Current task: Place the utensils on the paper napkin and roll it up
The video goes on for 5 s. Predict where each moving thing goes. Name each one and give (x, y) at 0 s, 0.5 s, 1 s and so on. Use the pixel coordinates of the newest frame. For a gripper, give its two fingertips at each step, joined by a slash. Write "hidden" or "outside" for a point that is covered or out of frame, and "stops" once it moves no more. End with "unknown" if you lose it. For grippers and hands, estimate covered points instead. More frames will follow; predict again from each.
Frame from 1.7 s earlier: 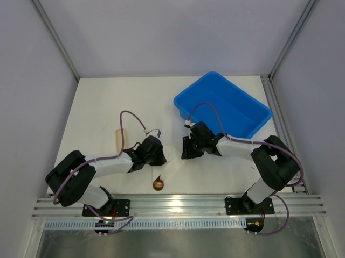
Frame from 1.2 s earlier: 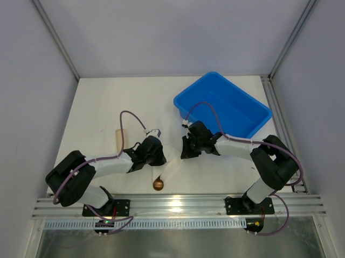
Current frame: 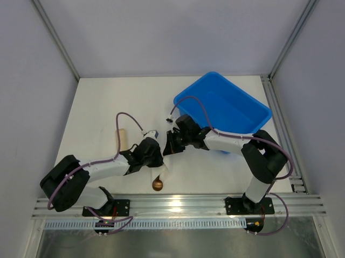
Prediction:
robot's left gripper: (163, 161)/(164, 161) (162, 162)/(162, 162) (159, 162)/(160, 162) (149, 163)/(150, 163) (148, 165)/(148, 165) (148, 167)/(148, 167) (149, 165)/(149, 165) (148, 165)/(149, 165) (140, 167)/(146, 165) (142, 166)/(148, 164) (144, 166)/(149, 165)
robot's right gripper: (164, 154)/(164, 154) (161, 154)/(161, 154) (160, 154)/(160, 154) (157, 155)/(157, 155) (153, 154)/(153, 154) (149, 157)/(149, 157) (147, 159)/(147, 159) (146, 160)/(146, 160) (145, 163)/(145, 163) stops

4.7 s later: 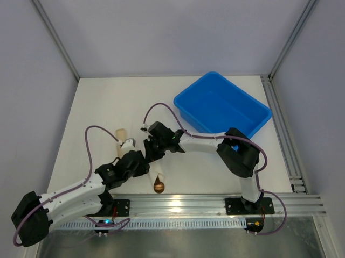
robot's right gripper: (146, 163)/(146, 163) (145, 163)/(145, 163) (144, 163)/(145, 163) (144, 162)/(144, 162) (144, 162)/(144, 162) (144, 161)/(145, 161) (145, 159)/(150, 157) (145, 144)/(146, 144) (140, 147)/(140, 147) (138, 154)/(138, 154) (140, 156)/(140, 156)

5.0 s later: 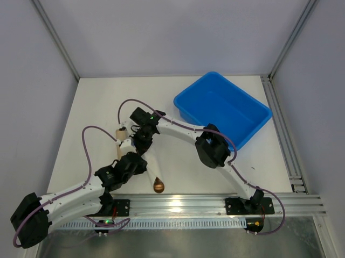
robot's left gripper: (146, 162)/(146, 162) (144, 163)/(144, 163) (141, 165)/(141, 165) (140, 168)/(140, 168) (139, 169)/(139, 169) stops
robot's right gripper: (140, 156)/(140, 156) (142, 156)/(142, 156) (142, 155)/(142, 155) (143, 155)/(143, 155) (142, 154)/(142, 154) (141, 152)/(142, 152) (143, 136)/(148, 132) (155, 153)/(164, 149) (148, 153)/(158, 151) (145, 158)/(154, 157) (142, 157)/(151, 156)

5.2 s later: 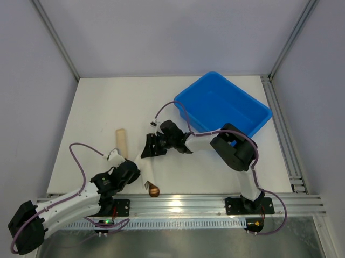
robot's right gripper: (142, 158)/(149, 156) (142, 157)/(151, 155) (153, 163)/(161, 159) (151, 170)/(158, 165) (151, 180)/(151, 180) (156, 183)/(159, 180) (160, 189)/(162, 187) (154, 199)/(154, 199) (152, 194)/(152, 194) (153, 188)/(153, 188) (155, 182)/(155, 182)

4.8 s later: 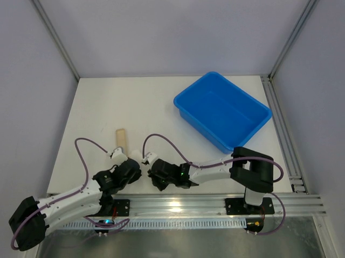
white paper napkin: (142, 164) (144, 164) (146, 163) (147, 163) (149, 164) (151, 164) (152, 165) (154, 165) stops
robot's left gripper: (139, 171)/(139, 171) (141, 170)/(141, 170) (145, 169)/(146, 169) (148, 168)/(148, 168) (151, 169)/(151, 169) (153, 168)/(153, 168) (154, 168)/(154, 168) (155, 168)/(155, 168) (157, 165)/(157, 165) stops
robot's right gripper: (154, 183)/(154, 183) (159, 181)/(159, 181) (157, 176)/(157, 176) (156, 178)/(156, 178) (155, 172)/(155, 172) (157, 169)/(157, 169) (160, 164)/(160, 164) (164, 168)/(164, 168) (164, 172)/(164, 172) stops

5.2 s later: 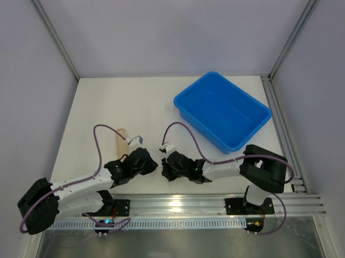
robot's left gripper: (157, 164)/(157, 164) (157, 164)/(157, 164) (157, 164)/(157, 164) (156, 166)/(156, 166) (157, 168)/(157, 168) (157, 171)/(157, 171) (157, 171)/(157, 171) (157, 172)/(157, 172) (150, 166)/(155, 165) (145, 154)/(145, 154) (152, 160)/(152, 160)
robot's right gripper: (162, 173)/(162, 173) (160, 171)/(160, 171) (159, 169)/(159, 169) (160, 166)/(160, 166) (159, 166)/(159, 166) (169, 166)/(169, 166) (160, 167)/(160, 167) (159, 170)/(159, 170) (156, 169)/(156, 169) stops

